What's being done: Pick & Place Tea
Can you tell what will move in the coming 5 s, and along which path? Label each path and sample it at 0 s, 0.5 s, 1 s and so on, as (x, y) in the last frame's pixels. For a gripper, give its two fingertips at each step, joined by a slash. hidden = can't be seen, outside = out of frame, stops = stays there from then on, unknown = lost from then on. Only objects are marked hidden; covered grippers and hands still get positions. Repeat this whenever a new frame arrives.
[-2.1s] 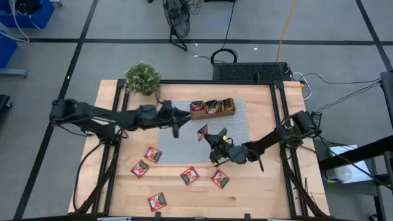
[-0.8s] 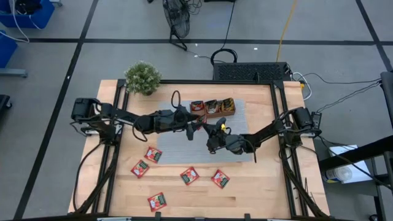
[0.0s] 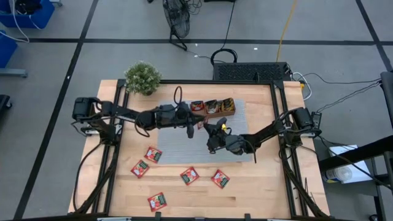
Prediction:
red tea packet: (202, 122) (198, 108) (198, 107) (198, 107) (198, 107) hidden hidden hidden hidden hidden hidden
robot's left gripper: (205, 117)/(205, 117) (202, 110)/(202, 110) (202, 104)/(202, 104) (200, 104)/(200, 104) (197, 96)/(199, 101) (194, 98)/(196, 105) (194, 109)/(194, 109) (201, 111)/(201, 111) (200, 113)/(200, 113) (199, 115)/(199, 115) (200, 111)/(200, 111)

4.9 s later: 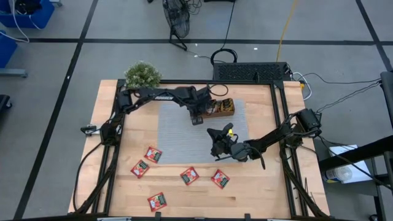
red tea packet: (220, 179) (220, 179) (220, 179) (220, 179) (220, 179) (230, 187) (240, 196) (250, 205) (252, 207) (237, 194) (214, 172)
robot's left gripper: (199, 112)/(199, 112) (200, 109)/(200, 109) (202, 106)/(202, 107) (208, 108)/(208, 109) (192, 119)/(192, 121) (181, 127)/(181, 129) stops
robot's right gripper: (207, 129)/(207, 129) (207, 129)/(207, 129) (207, 129)/(207, 129) (211, 130)/(211, 130) (227, 153)/(227, 153) (226, 192)/(225, 190) (211, 173)/(211, 173) (231, 200)/(231, 200) (259, 216)/(259, 216) (239, 197)/(239, 197) (217, 167)/(217, 167)

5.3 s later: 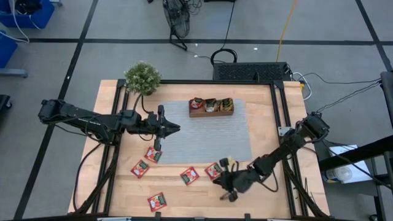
red tea packet: (214, 171) (212, 173) (210, 174) (208, 168) (208, 165) (210, 163) (211, 161) (210, 161) (215, 162) (216, 170) (210, 174)
robot's right gripper: (212, 182)/(212, 182) (213, 183)/(211, 174) (209, 179)/(208, 173) (212, 172)/(212, 172) (217, 156)/(217, 156) (211, 173)/(210, 169) (208, 171)/(207, 163) (212, 166)/(212, 162) (214, 166)/(214, 166) (214, 175)/(214, 175) (208, 180)/(208, 180)

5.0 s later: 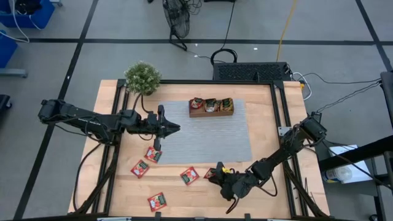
red tea packet: (210, 174) (210, 176) (210, 176) (210, 174) (210, 174) (210, 174) (210, 167) (210, 147) (202, 119) (198, 104) (197, 104)
robot's left gripper: (181, 127)/(181, 129) (183, 126)/(183, 128) (194, 135)/(194, 137) (211, 164)/(211, 170) (211, 164)/(211, 171) (211, 165)/(211, 170) (211, 170)/(211, 170) (208, 146)/(208, 146) (201, 113)/(201, 113) (194, 102)/(194, 102) (195, 101)/(195, 101)
robot's right gripper: (208, 180)/(208, 180) (209, 183)/(209, 183) (209, 183)/(209, 183) (208, 181)/(208, 181) (208, 181)/(208, 181) (208, 180)/(208, 180) (208, 180)/(208, 180) (208, 181)/(208, 181) (208, 175)/(208, 175) (209, 169)/(209, 169) (208, 168)/(208, 168)

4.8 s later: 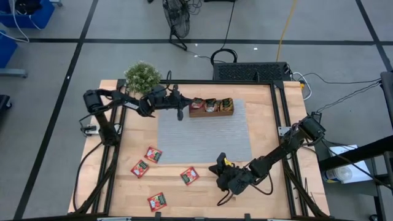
red tea packet: (190, 176) (190, 176) (190, 176) (190, 176) (190, 176) (189, 173) (190, 170) (193, 169) (193, 168) (193, 170) (193, 173)
robot's left gripper: (194, 101)/(194, 101) (195, 101)/(195, 101) (193, 97)/(194, 99) (197, 110)/(197, 114) (187, 138)/(187, 141) (184, 146)/(184, 150) stops
robot's right gripper: (208, 168)/(208, 168) (208, 168)/(208, 168) (208, 168)/(208, 168) (208, 169)/(208, 169) (202, 182)/(200, 176) (195, 179)/(192, 172) (198, 170)/(197, 167) (195, 173)/(195, 173) (194, 163)/(194, 163) (195, 167)/(193, 158) (201, 170)/(199, 160)

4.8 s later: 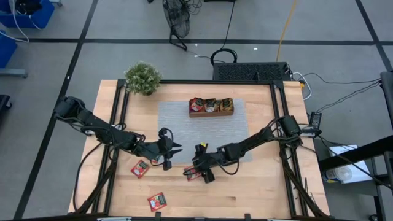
red tea packet: (193, 173) (193, 173) (195, 180) (196, 184) (196, 179) (196, 165) (195, 151) (194, 144) (193, 143) (192, 141) (189, 128)
robot's left gripper: (183, 147)/(183, 150) (183, 146)/(183, 150) (183, 146)/(183, 150) (182, 146)/(183, 150) (183, 145)/(183, 148) (183, 143)/(184, 147) (184, 143)/(185, 146) (186, 141)/(187, 143) (189, 138)/(190, 140) (190, 139)/(190, 140) (186, 123)/(186, 123)
robot's right gripper: (198, 171)/(195, 160) (202, 171)/(203, 163) (199, 180)/(197, 172) (203, 191)/(199, 183) (202, 189)/(199, 181) (202, 180)/(202, 178) (198, 162)/(198, 161) (199, 140)/(199, 139) (196, 141)/(196, 140) (195, 143)/(195, 141) (195, 157)/(196, 154)

